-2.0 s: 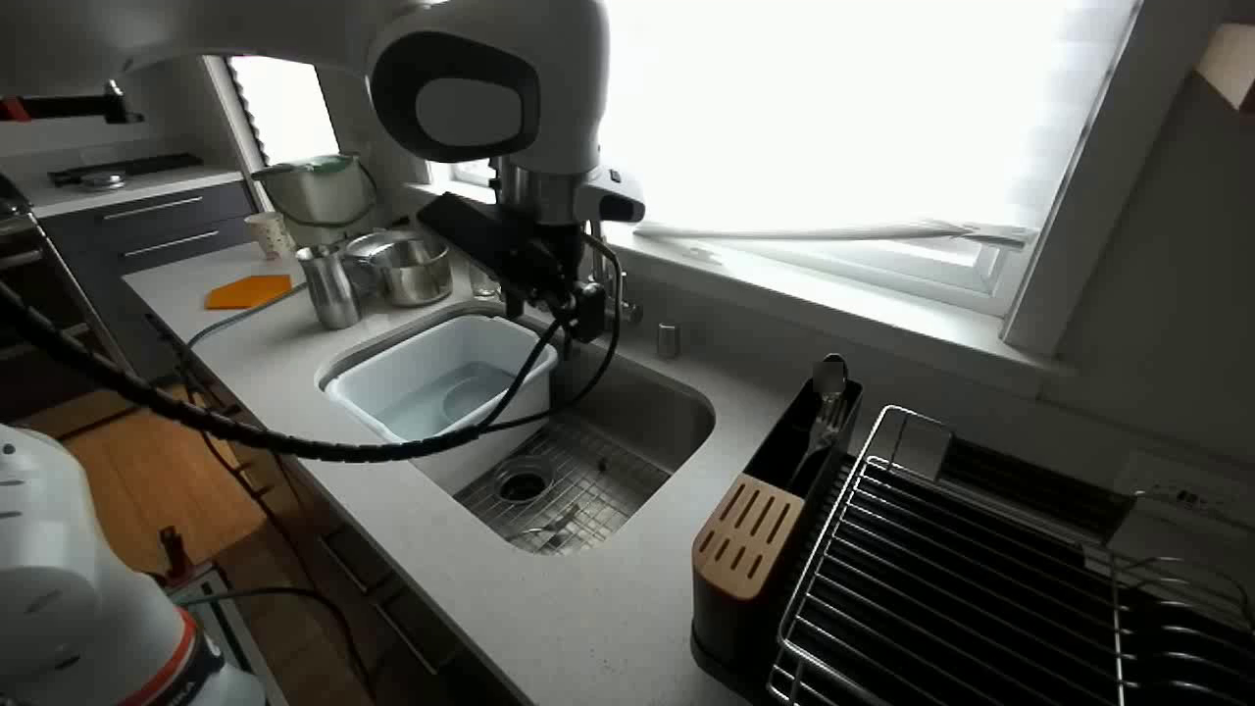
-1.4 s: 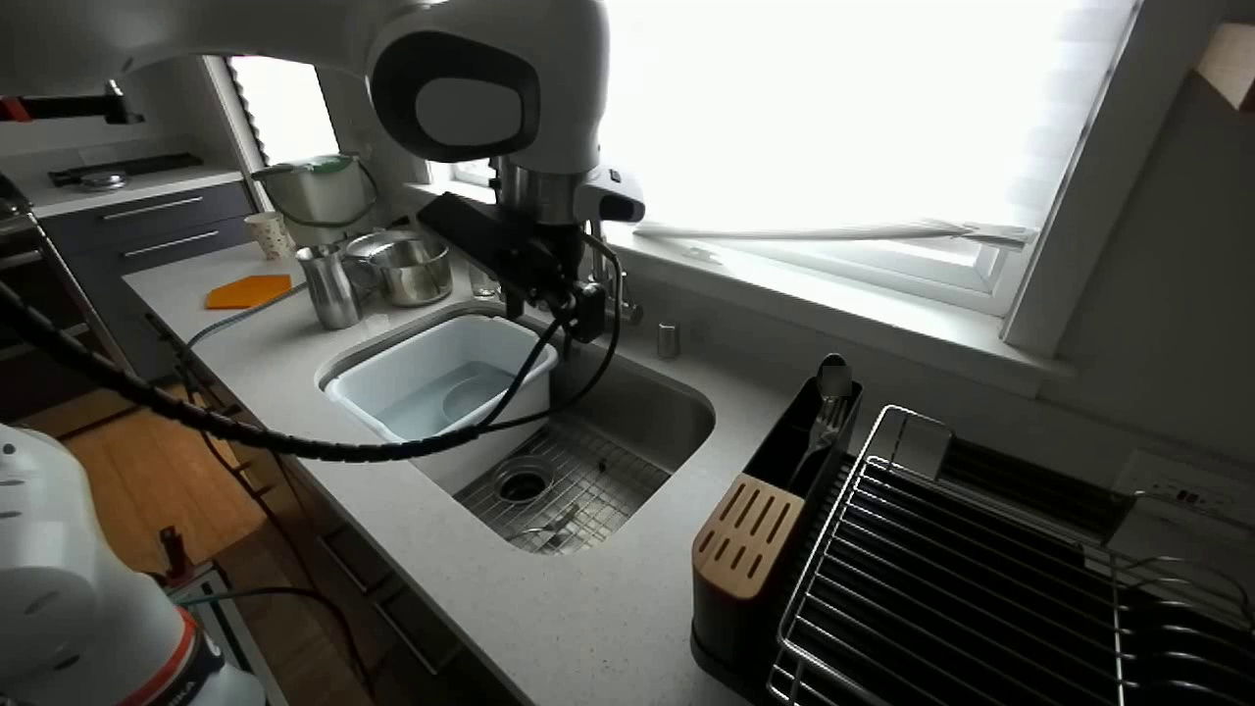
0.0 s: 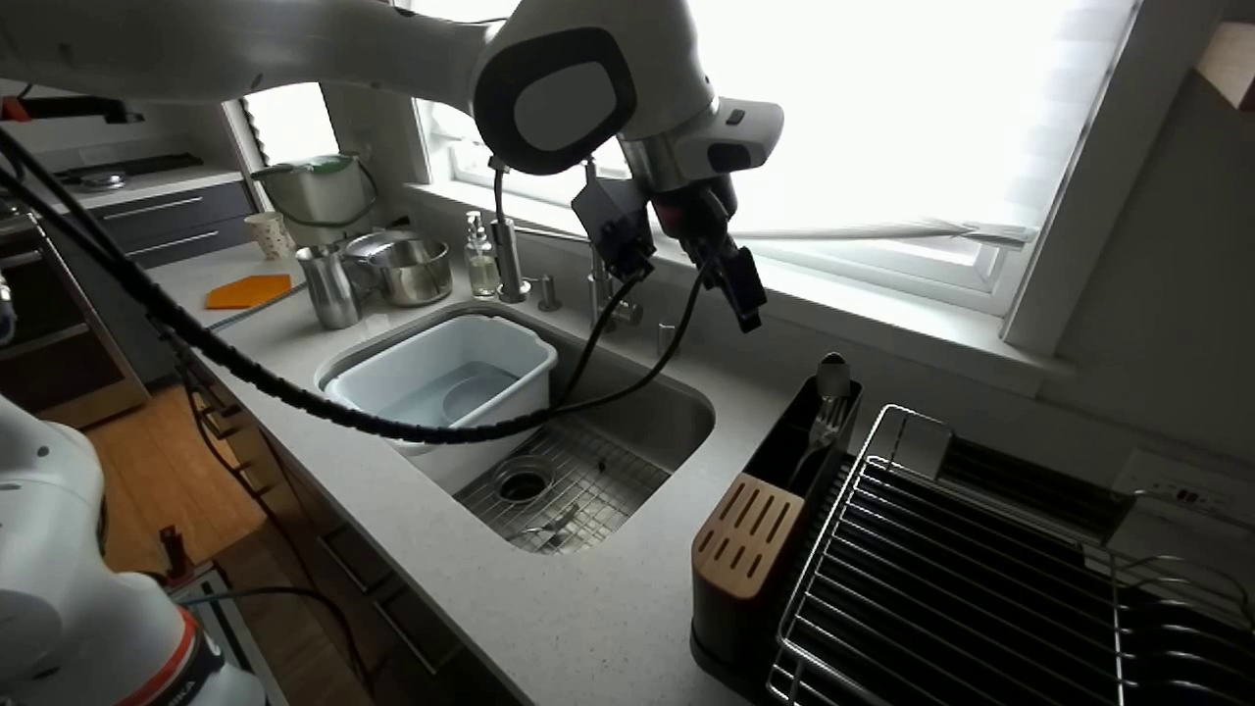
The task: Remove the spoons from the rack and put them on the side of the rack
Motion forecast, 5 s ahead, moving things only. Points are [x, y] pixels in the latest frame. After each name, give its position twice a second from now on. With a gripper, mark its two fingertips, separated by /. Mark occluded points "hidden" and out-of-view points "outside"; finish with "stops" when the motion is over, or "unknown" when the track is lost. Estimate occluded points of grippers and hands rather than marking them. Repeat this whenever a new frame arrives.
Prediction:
metal spoon: [828, 420] [828, 420] [828, 420] [828, 420] [828, 420] [828, 420] [828, 420] [830, 417] [834, 396] [839, 363] [829, 286]
gripper: [752, 330]/[716, 292] [754, 353]/[731, 311] [794, 350]/[780, 309] [838, 369]/[820, 330] [857, 378]/[847, 356] [851, 384]/[839, 349] [840, 391]/[832, 361] [839, 379]/[838, 374] [845, 360]/[844, 357] [850, 314]/[849, 311] [836, 237]/[835, 235]

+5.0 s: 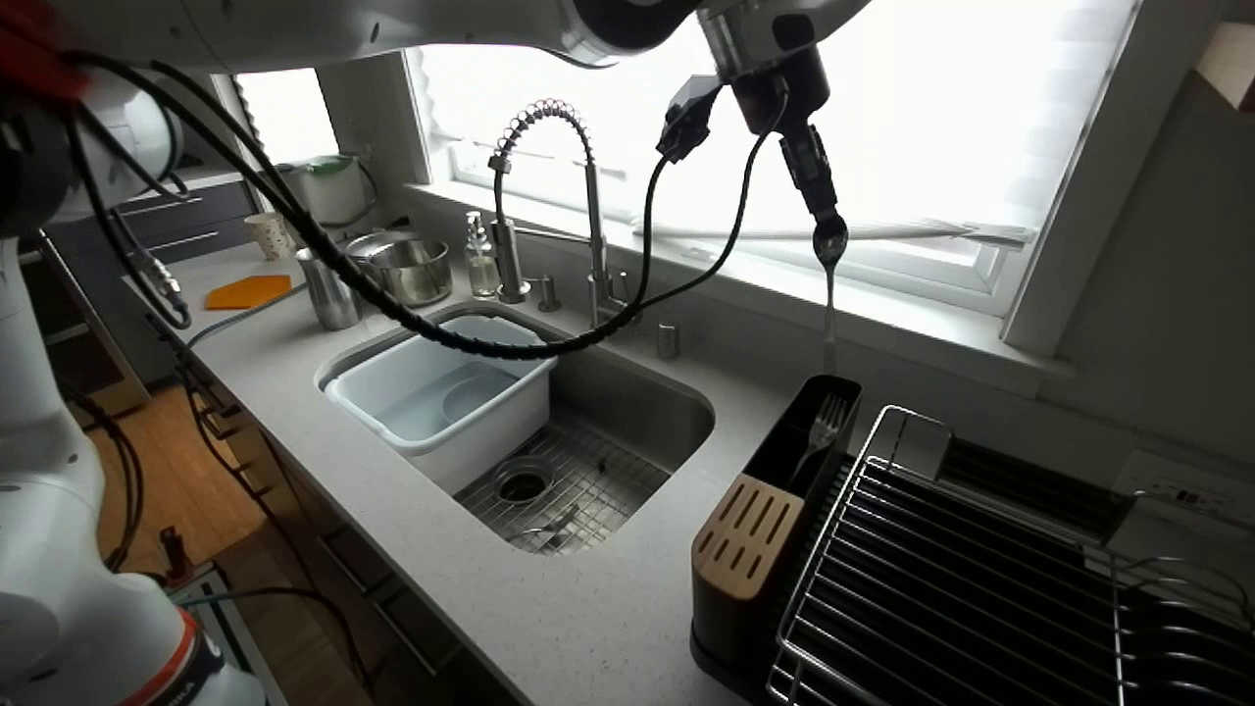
metal spoon: [829, 286] [772, 283] [734, 348] [698, 418] [676, 477] [668, 518] [668, 528] [667, 538] [668, 542] [668, 546] [663, 563]
gripper: [836, 237]/[835, 235] [783, 230]/[782, 228] [730, 289]/[730, 287] [715, 371]/[715, 369] [702, 447]/[703, 445] [697, 482]/[697, 481] [696, 494]/[697, 493] [698, 500]/[699, 499] [700, 505]/[701, 504] [702, 508]/[703, 507] [701, 522]/[702, 520]

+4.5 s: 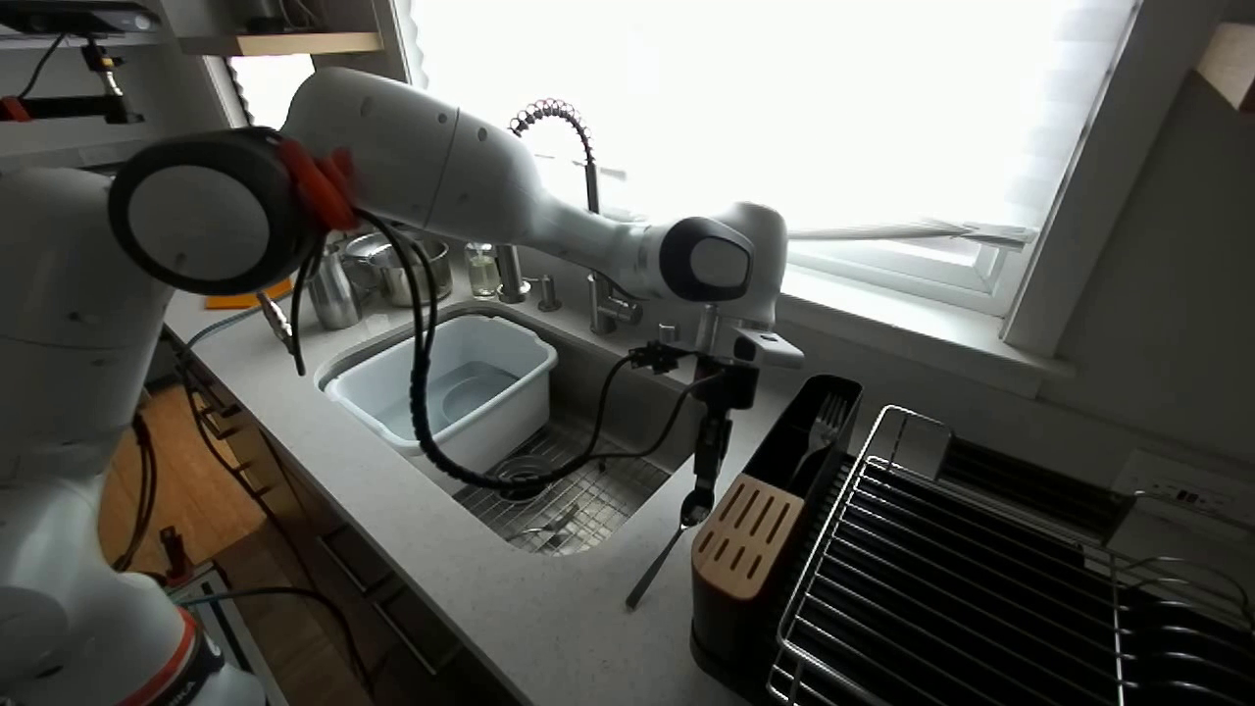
metal spoon: [669, 545] [663, 562] [657, 580] stops
metal fork: [810, 453] [810, 453] [810, 453] [810, 453] [810, 453] [810, 453] [810, 453] [810, 453] [810, 453] [813, 438] [816, 422]
gripper: [702, 508]/[703, 506] [701, 521]/[702, 519] [701, 525]/[702, 522] [703, 498]/[710, 483] [692, 421]/[705, 399] [756, 346]/[760, 313] [802, 364]/[811, 319] [820, 407]/[834, 359] [828, 429]/[840, 393] [841, 434]/[844, 425] [850, 407]/[850, 405]

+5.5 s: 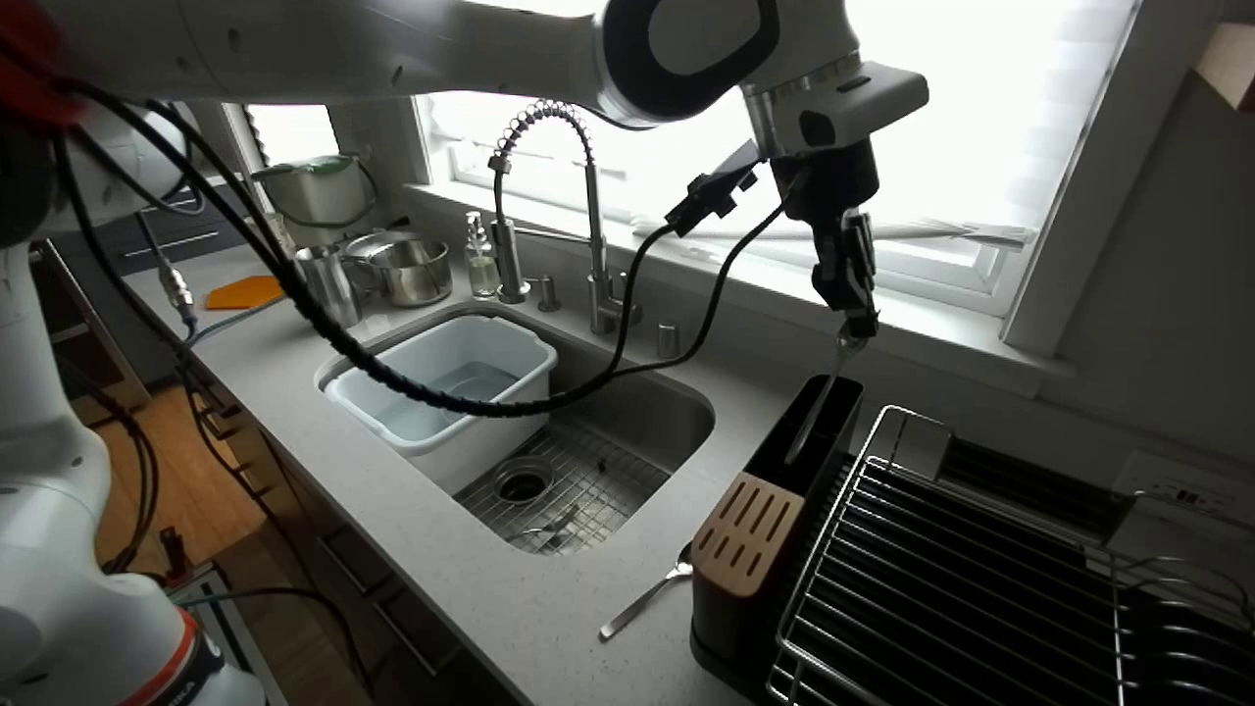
metal fork: [828, 386] [821, 321] [759, 335] [667, 392] [639, 441] [634, 486] [628, 531] [631, 549] [636, 554] [639, 555] [639, 569]
gripper: [868, 340]/[868, 337] [862, 258]/[863, 256] [799, 279]/[799, 277] [717, 337]/[718, 335] [689, 399]/[689, 398] [682, 462]/[682, 461] [675, 502]/[675, 501] [675, 521]/[674, 519] [680, 525]/[680, 524] stops

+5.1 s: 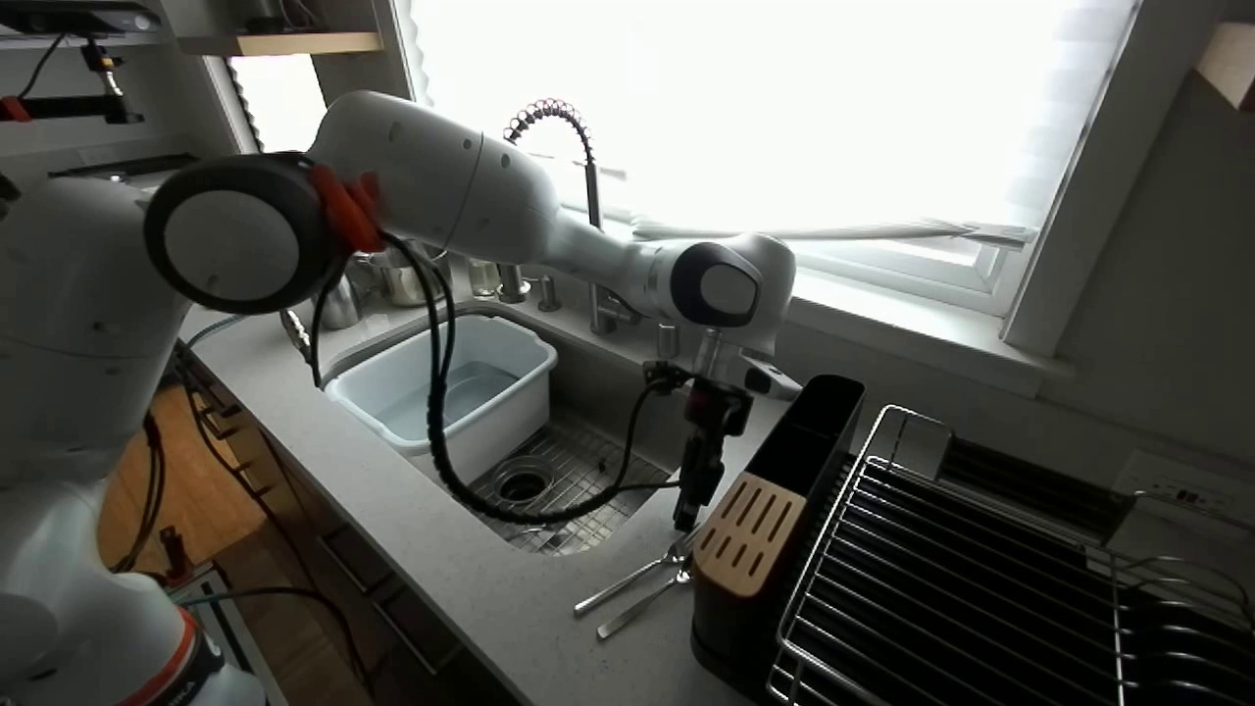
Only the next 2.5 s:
gripper: [684, 533]/[681, 525] [687, 510]/[682, 488] [684, 439]/[683, 414] [676, 406]/[668, 374] [662, 411]/[642, 374] [651, 417]/[628, 378]

